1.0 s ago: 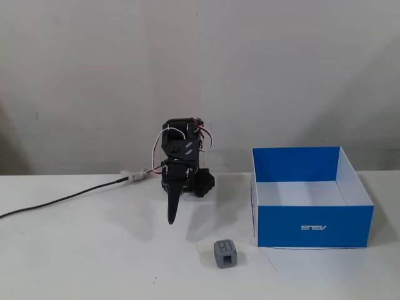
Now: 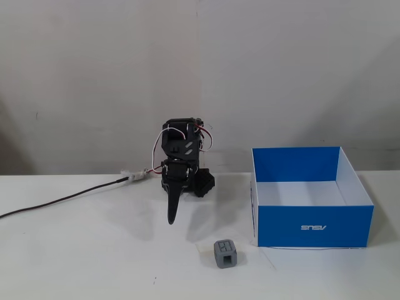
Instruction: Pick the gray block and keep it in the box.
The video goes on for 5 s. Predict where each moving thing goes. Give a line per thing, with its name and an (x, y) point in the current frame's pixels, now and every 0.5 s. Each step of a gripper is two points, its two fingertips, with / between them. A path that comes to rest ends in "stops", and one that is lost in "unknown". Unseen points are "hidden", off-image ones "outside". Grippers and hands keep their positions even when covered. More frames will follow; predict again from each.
gray block: (225, 254) (225, 254) (225, 254) (225, 254) (225, 254) (224, 251) (220, 236) (247, 157) (291, 163) (327, 187) (327, 187)
gripper: (177, 227)/(177, 227) (178, 224)/(178, 224) (170, 166)/(170, 166) (197, 168)/(197, 168) (218, 204)/(235, 216) (215, 242)/(226, 261) (225, 251)/(231, 260) (250, 159)/(259, 157) (274, 137)/(285, 132) (268, 164)/(305, 153) (205, 212)/(205, 212)

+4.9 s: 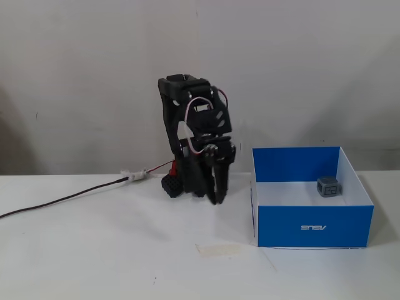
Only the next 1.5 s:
gripper: (223, 204)/(223, 204) (167, 235)/(167, 235) (171, 235)/(171, 235) (180, 226)/(180, 226)

